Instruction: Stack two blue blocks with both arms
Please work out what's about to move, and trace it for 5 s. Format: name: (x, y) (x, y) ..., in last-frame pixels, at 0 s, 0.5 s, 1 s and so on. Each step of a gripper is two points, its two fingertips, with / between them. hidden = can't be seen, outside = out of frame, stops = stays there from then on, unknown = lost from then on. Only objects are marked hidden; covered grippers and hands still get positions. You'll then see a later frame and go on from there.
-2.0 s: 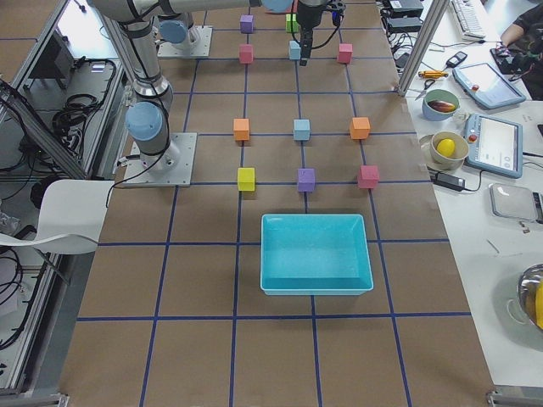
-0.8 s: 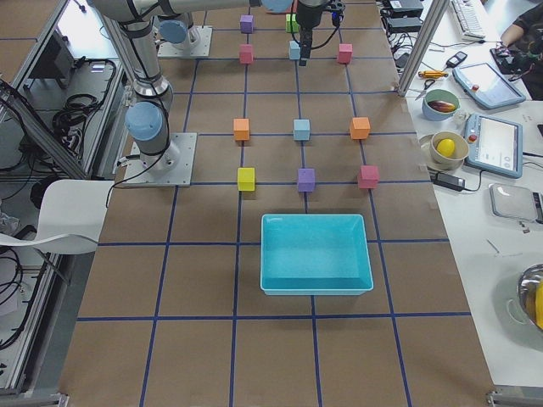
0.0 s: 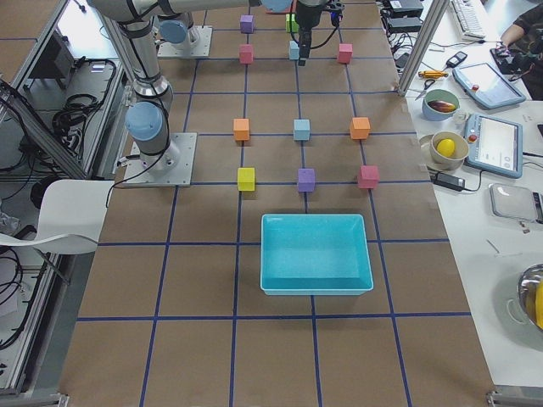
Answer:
light blue block: (301, 130) (301, 130) (301, 130) (301, 130) (302, 130) (302, 129) (303, 129) (306, 119) (307, 100) (303, 85) (300, 86)
robot's left gripper: outside outside outside outside outside outside outside outside outside/(285, 1) (288, 21)/(287, 31) (291, 37)/(290, 47)
robot's right gripper: (301, 48)/(302, 65) (301, 48)/(301, 65) (303, 58)/(303, 75) (311, 91)/(312, 107) (306, 108)/(306, 124) (301, 116)/(301, 132) (302, 122)/(303, 133) (308, 111)/(309, 120) (311, 83)/(310, 91) (304, 78)/(303, 85) (299, 80)/(299, 87)

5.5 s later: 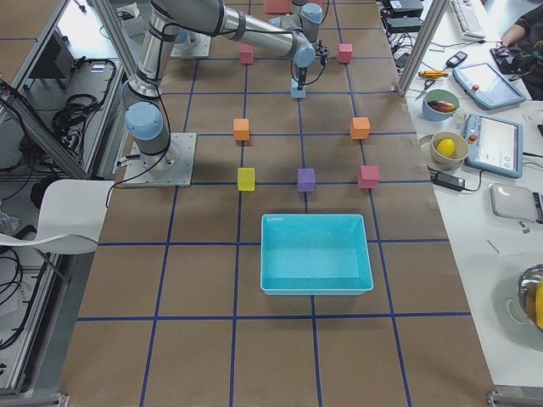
light blue block: hidden hidden hidden (303, 60) (301, 71) (299, 75) stops
robot's left gripper: (293, 41)/(294, 52) (296, 44)/(297, 51) (303, 45)/(304, 51) (299, 58)/(300, 65) (299, 67)/(300, 73) (296, 72)/(297, 78) (297, 65)/(300, 75) (294, 36)/(296, 47) outside/(280, 5) outside outside
robot's right gripper: (301, 76)/(300, 88) (306, 67)/(304, 81) (300, 60)/(300, 76) (289, 59)/(288, 75) (287, 61)/(285, 78) (288, 64)/(286, 80) (291, 62)/(289, 78) stops

